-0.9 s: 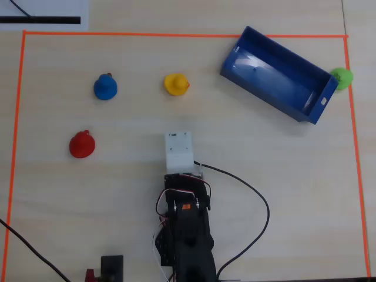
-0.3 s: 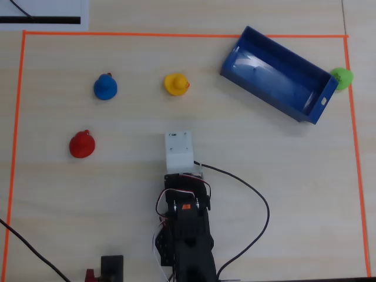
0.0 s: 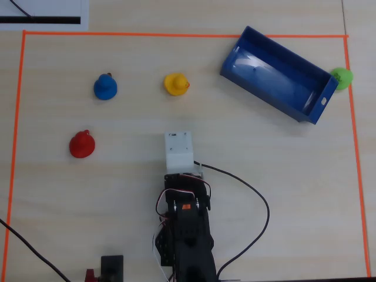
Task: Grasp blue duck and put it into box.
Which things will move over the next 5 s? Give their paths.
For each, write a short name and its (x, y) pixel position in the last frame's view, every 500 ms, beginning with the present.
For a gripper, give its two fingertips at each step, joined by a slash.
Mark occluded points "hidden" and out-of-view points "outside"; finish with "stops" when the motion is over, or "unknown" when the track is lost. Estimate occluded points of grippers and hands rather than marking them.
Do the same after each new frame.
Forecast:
gripper: (182, 176)/(182, 176) (182, 176)/(182, 176) (182, 176)/(182, 176) (183, 175)/(183, 175) (144, 82)/(135, 82) (113, 51)/(85, 58) (118, 82)/(82, 90) (125, 82)/(90, 87) (122, 82)/(92, 88) (117, 81)/(110, 84) (165, 43)/(158, 43)

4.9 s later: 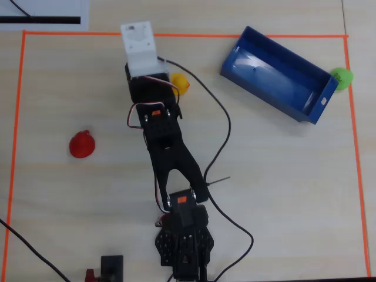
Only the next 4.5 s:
gripper: (144, 56)/(137, 57) (272, 52)/(267, 49) (276, 71)/(272, 68) (280, 77)/(268, 67) (294, 54)/(283, 42) (212, 93)/(212, 93) (184, 169)/(184, 169) (182, 176)/(182, 176) stops

